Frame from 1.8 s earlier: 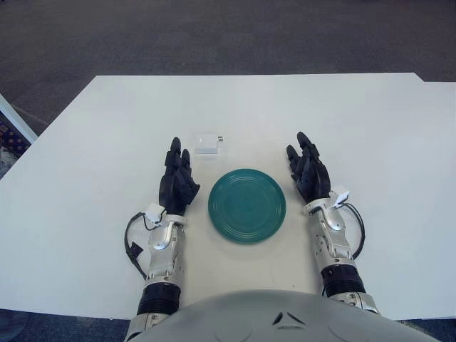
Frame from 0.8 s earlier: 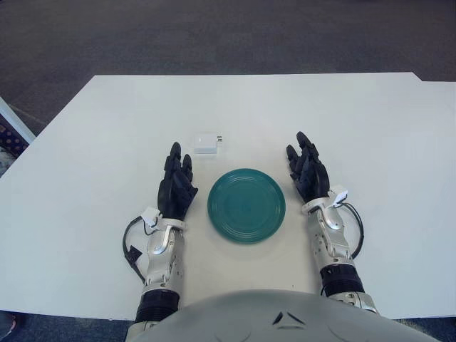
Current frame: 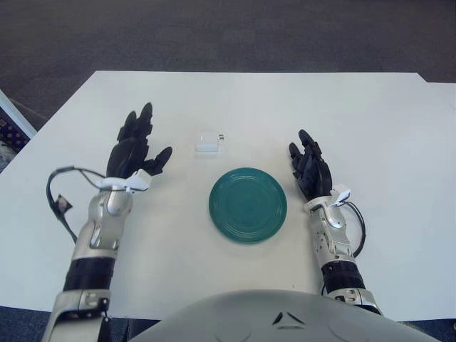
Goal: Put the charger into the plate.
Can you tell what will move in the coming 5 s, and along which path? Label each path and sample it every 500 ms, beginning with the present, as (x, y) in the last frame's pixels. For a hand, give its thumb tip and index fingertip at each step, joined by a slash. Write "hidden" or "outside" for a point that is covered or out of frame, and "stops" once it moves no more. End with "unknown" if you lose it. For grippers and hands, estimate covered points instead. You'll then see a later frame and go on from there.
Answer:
left robot hand: (170, 149)/(149, 105) (177, 156)/(171, 114) (184, 164)/(194, 124) (192, 171)/(216, 134) (191, 167)/(212, 131) (200, 156)/(209, 118) (206, 146)/(207, 108) (212, 140)/(206, 104) (215, 141)/(207, 113) (212, 147)/(205, 121) (204, 151)/(200, 125)

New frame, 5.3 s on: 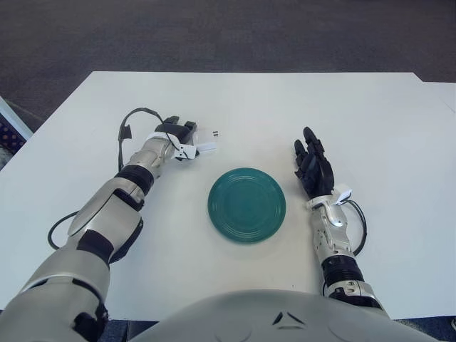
left robot hand: (198, 153)/(195, 127) (195, 154)/(192, 128) (194, 155)/(192, 129) (195, 155)/(192, 129) (196, 155)/(193, 129) (197, 154)/(194, 129) (198, 154)/(196, 129) (201, 153)/(198, 128) (203, 153)/(200, 127) (204, 149)/(201, 122) (205, 145)/(202, 117)

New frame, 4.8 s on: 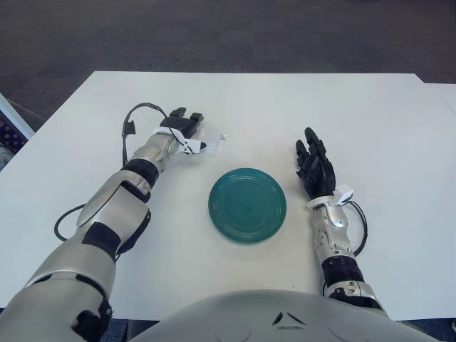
left robot hand: (205, 145)/(202, 118) (206, 143)/(203, 115) (209, 147)/(207, 120) (207, 152)/(209, 127) (206, 154)/(209, 130) (206, 154)/(209, 130) (209, 153)/(210, 129) stops
right robot hand: (297, 172)/(308, 129) (297, 172)/(309, 129) (298, 172)/(310, 129) (298, 171)/(310, 129) (297, 172)/(309, 129) (297, 172)/(309, 129) (298, 172)/(310, 130) (298, 172)/(309, 130) (298, 173)/(308, 130) (301, 177)/(309, 134) (306, 184)/(311, 140)

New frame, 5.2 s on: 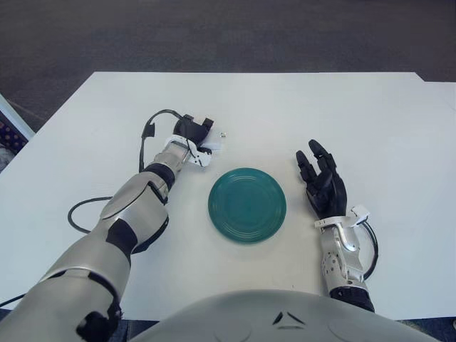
white charger: (211, 140) (211, 140) (213, 132) (217, 94) (229, 90) (236, 129) (239, 178) (234, 202) (228, 203) (233, 203) (240, 203)
left robot hand: (211, 152)/(210, 126) (209, 152)/(210, 125) (211, 145)/(211, 117) (219, 110)/(214, 77) (230, 108)/(228, 71) (231, 146)/(241, 109) (225, 192)/(248, 158) (220, 208)/(249, 184) (214, 209)/(252, 183) (218, 212)/(254, 183) (225, 214)/(256, 184)

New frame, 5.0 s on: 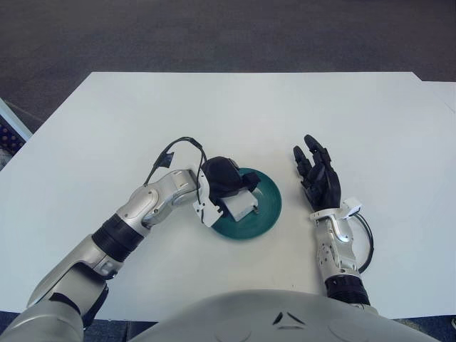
left robot hand: (225, 214)/(256, 184) (233, 217)/(263, 184) (237, 212)/(273, 173) (236, 208)/(272, 168) (233, 190)/(261, 146) (214, 150)/(209, 106) (199, 143)/(180, 97) (198, 172)/(187, 125) (205, 177)/(193, 131) (204, 176)/(191, 127) (199, 174)/(187, 120)

